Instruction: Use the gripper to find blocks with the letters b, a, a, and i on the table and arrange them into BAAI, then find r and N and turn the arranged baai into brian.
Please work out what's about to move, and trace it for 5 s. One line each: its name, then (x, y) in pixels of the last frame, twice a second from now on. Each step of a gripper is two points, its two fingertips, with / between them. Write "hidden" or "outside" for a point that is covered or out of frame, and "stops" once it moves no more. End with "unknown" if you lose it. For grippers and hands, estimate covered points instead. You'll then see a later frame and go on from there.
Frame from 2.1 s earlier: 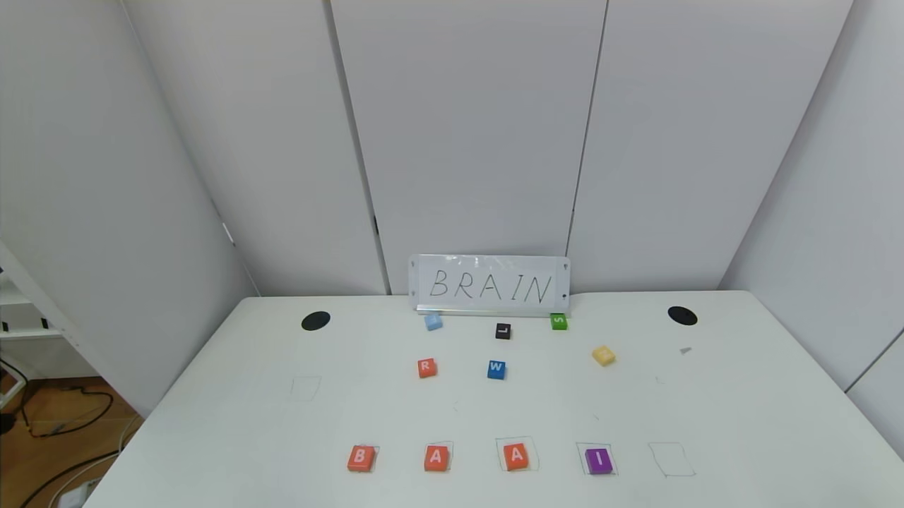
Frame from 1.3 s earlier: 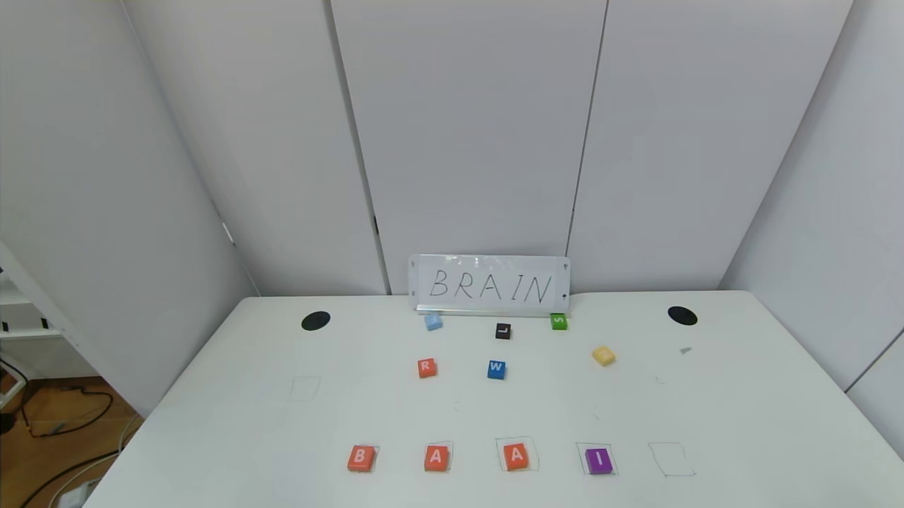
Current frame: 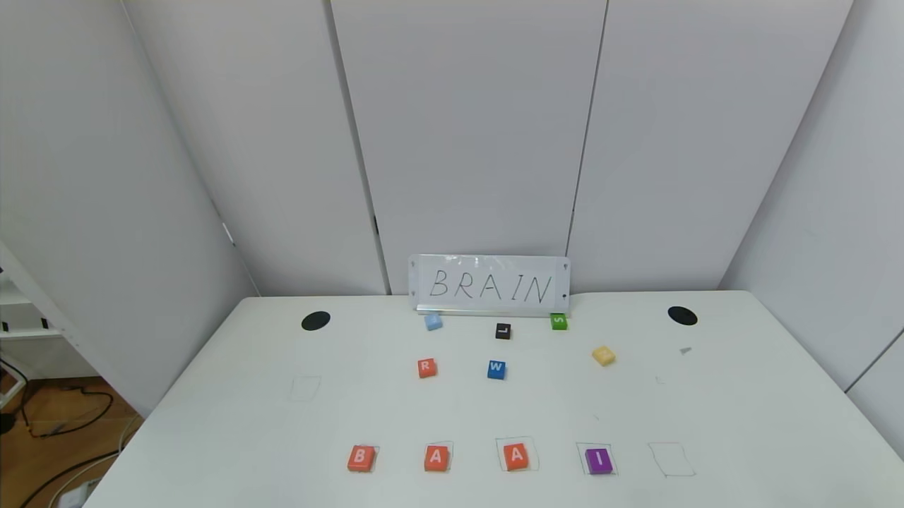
robot's left gripper: outside outside outside outside outside (34, 215)/(143, 220) (200, 245)/(284, 245) (249, 300)/(325, 302) (269, 328)/(344, 333) (276, 323)/(352, 330) (314, 335)/(390, 344)
robot's right gripper: outside outside outside outside outside (903, 219)/outside (780, 265)/(865, 270) (733, 291)/(811, 295) (725, 299)/(801, 304) stops

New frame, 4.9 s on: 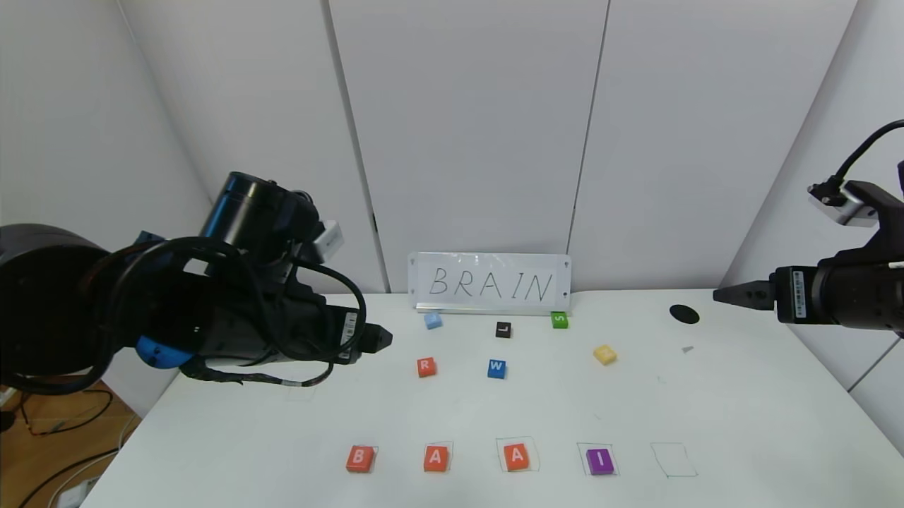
robot's left gripper: (306, 329)/(382, 338) (372, 385)/(448, 392) (383, 433)/(455, 443) (388, 459)/(458, 471) (400, 467)/(467, 478) (401, 461)/(467, 470) (401, 460)/(466, 468) (409, 462)/(456, 468) (423, 464)/(441, 467) (422, 464)/(440, 466) (422, 452)/(440, 454)

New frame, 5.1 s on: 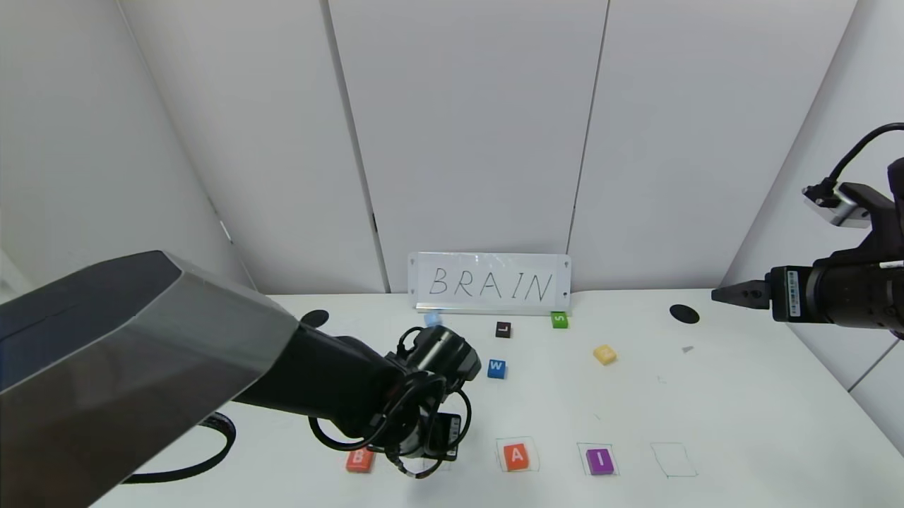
red-orange letter A block: hidden hidden (322, 363) (308, 373) (294, 384) (290, 391) (296, 391) stops
robot's left gripper: (418, 445)/(436, 448) (376, 400)/(394, 400) (310, 365)/(328, 364) (258, 371)/(277, 370) (268, 394)/(286, 392) (282, 395)/(298, 394) (286, 399)/(302, 398) (288, 395)/(304, 394) (288, 396)/(304, 395) (284, 396)/(308, 394) (273, 397)/(318, 394)

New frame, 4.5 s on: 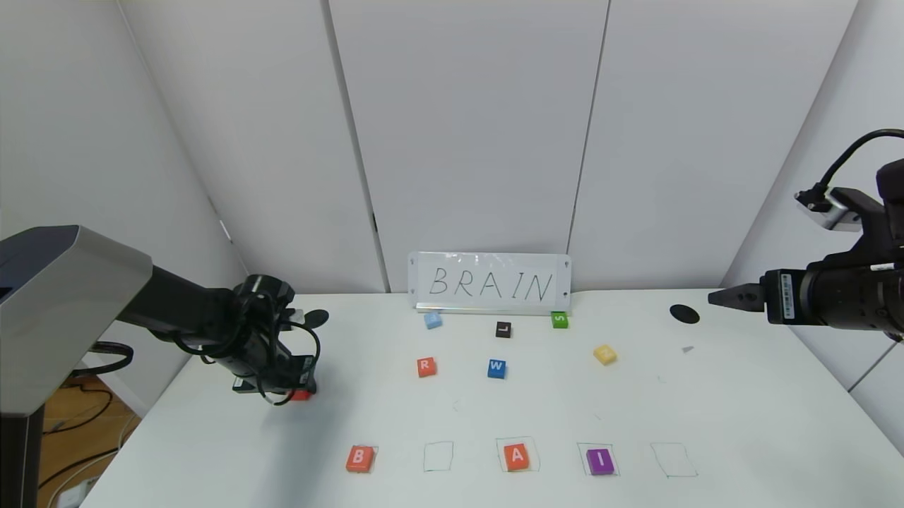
robot's left gripper: (283, 396)/(309, 394) (272, 396)/(318, 393) (263, 389)/(317, 385) (260, 384)/(318, 381) (267, 375)/(329, 372) (304, 356)/(368, 354) (352, 344)/(417, 341) (382, 341)/(442, 339) (389, 350)/(445, 346) (394, 358)/(448, 353) (393, 363)/(446, 358)

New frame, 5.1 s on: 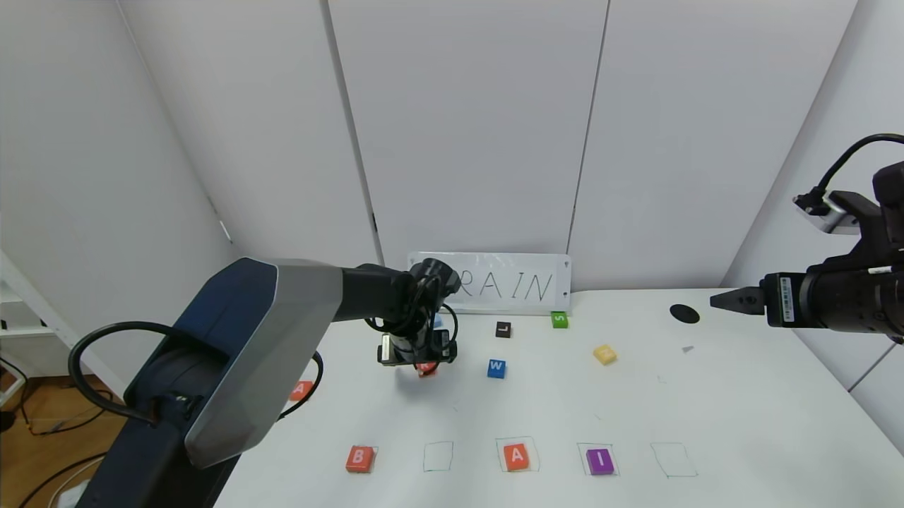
red-orange letter R block: (427, 368) (427, 368) (427, 368) (427, 368) (427, 368) (427, 368) (427, 368) (420, 366) (412, 361) (406, 374) (407, 389)
robot's left gripper: (394, 364)/(447, 360) (393, 367)/(445, 363) (394, 368)/(446, 364) (396, 370)/(447, 367) (398, 371)/(450, 368) (412, 371)/(434, 369) (415, 371)/(430, 370) (410, 367)/(425, 367) (404, 362)/(420, 361) (397, 376)/(414, 375) (399, 396)/(417, 395)

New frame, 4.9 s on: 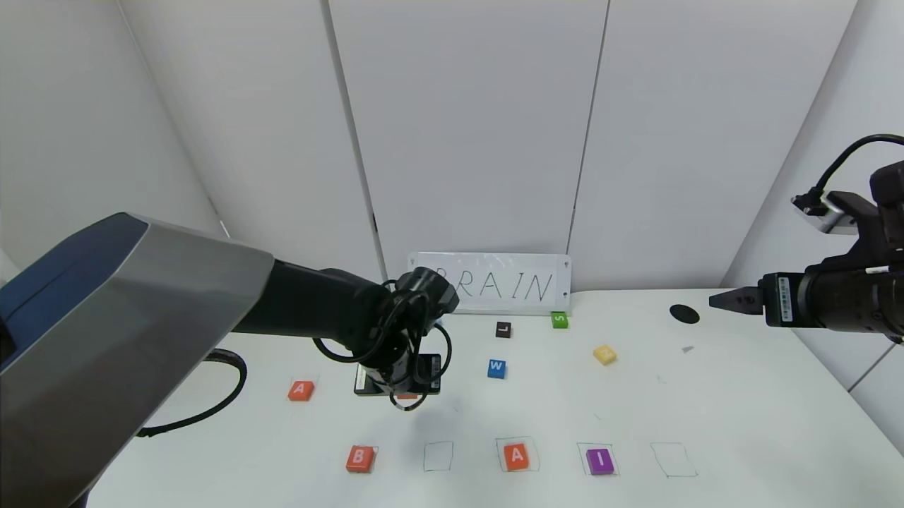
robot's left gripper: (398, 392)/(416, 391) (412, 421)/(430, 421) (419, 440)/(437, 441) (420, 451)/(438, 453) (423, 455)/(441, 457) stops

